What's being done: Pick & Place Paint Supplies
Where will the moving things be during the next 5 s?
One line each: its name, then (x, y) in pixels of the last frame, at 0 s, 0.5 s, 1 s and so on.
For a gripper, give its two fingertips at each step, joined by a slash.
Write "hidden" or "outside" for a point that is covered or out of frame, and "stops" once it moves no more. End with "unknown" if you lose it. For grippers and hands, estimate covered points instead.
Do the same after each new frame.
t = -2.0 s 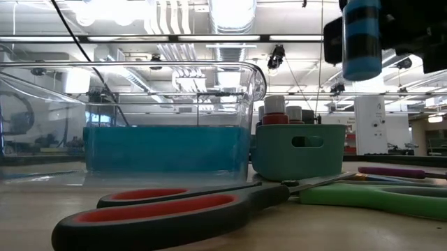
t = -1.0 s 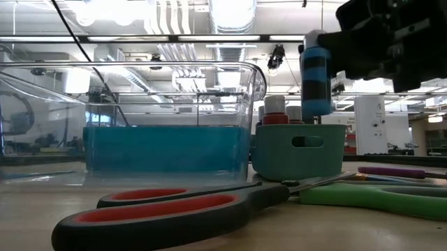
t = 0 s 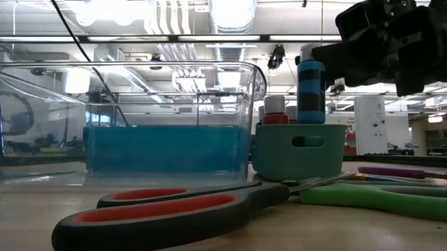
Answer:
blue paint bottle: (311, 86) (318, 89) (311, 109) (310, 119) (310, 126) (310, 133) (311, 134) stops
robot's right gripper: (309, 55)/(298, 60) (315, 58)/(304, 64) (302, 77)/(293, 82) (305, 89)/(295, 93) (307, 98)/(297, 102) (305, 104)/(296, 107) (306, 102)/(293, 107) (307, 98)/(290, 105) (320, 40)/(302, 52) (310, 46)/(301, 55) (310, 19)/(305, 27)

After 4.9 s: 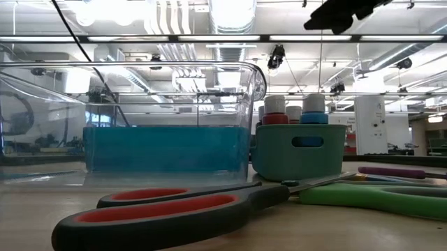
robot's left gripper: outside outside outside outside outside outside stops
robot's right gripper: (312, 18)/(306, 27) (304, 48)/(306, 53) (291, 105)/(294, 105) (278, 138)/(280, 139) (273, 159)/(276, 159) (274, 158)/(276, 158) (274, 158)/(277, 158) (274, 159)/(277, 160) (267, 172)/(270, 172) (272, 172)/(272, 172) (284, 152)/(284, 152)

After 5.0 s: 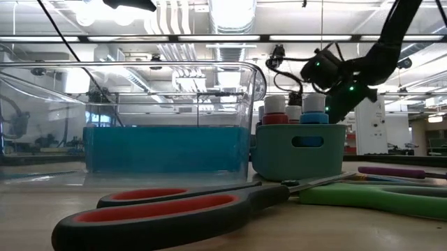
thin dark paintbrush: hidden hidden (230, 116) (198, 114) (191, 119) hidden hidden hidden hidden hidden hidden
robot's right gripper: (284, 152)/(284, 152) (274, 117)/(274, 117) (249, 108)/(249, 108) (226, 111)/(226, 111) (217, 117)/(217, 117) (212, 109)/(212, 109) (224, 106)/(223, 108) (286, 113)/(285, 115) (314, 144)/(313, 143) (315, 156)/(311, 154) (317, 161)/(311, 160)

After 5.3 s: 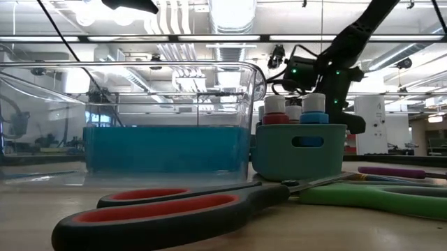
thin dark paintbrush: hidden hidden hidden hidden (217, 102) (187, 109) hidden hidden hidden hidden hidden
robot's right gripper: (309, 167)/(306, 166) (312, 170)/(312, 170) (303, 148)/(303, 148) (269, 111)/(269, 111) (212, 94)/(212, 94) (188, 106)/(188, 106) (190, 92)/(190, 93) (230, 81)/(229, 86) (300, 52)/(301, 62) (347, 45)/(346, 62) (397, 55)/(397, 69)

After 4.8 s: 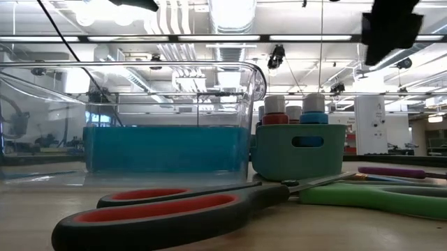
thin dark paintbrush: hidden hidden hidden hidden hidden hidden (423, 154) (416, 19) (323, 27) (221, 29) (200, 60)
robot's left gripper: outside/(159, 2) outside outside outside outside outside outside outside outside outside/(154, 4) outside/(149, 11)
robot's right gripper: (371, 46)/(369, 63) (425, 52)/(429, 67) outside outside outside outside outside (364, 19)/(364, 19) outside outside (184, 21)/(185, 21)

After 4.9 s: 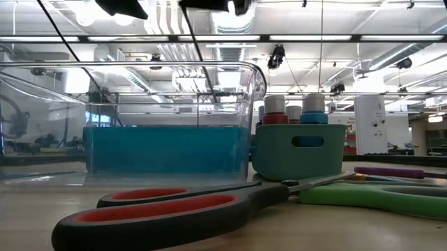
thin dark paintbrush: (199, 54) (206, 84) hidden hidden hidden hidden hidden hidden hidden hidden hidden
robot's right gripper: (183, 5)/(183, 5) (189, 43)/(189, 43) (194, 58)/(194, 58) (191, 54)/(196, 56) (230, 4)/(237, 19) (305, 29)/(317, 54) (363, 109)/(381, 123) (389, 166)/(411, 172) (391, 181)/(412, 182) (382, 182)/(403, 182) (399, 191)/(411, 190)

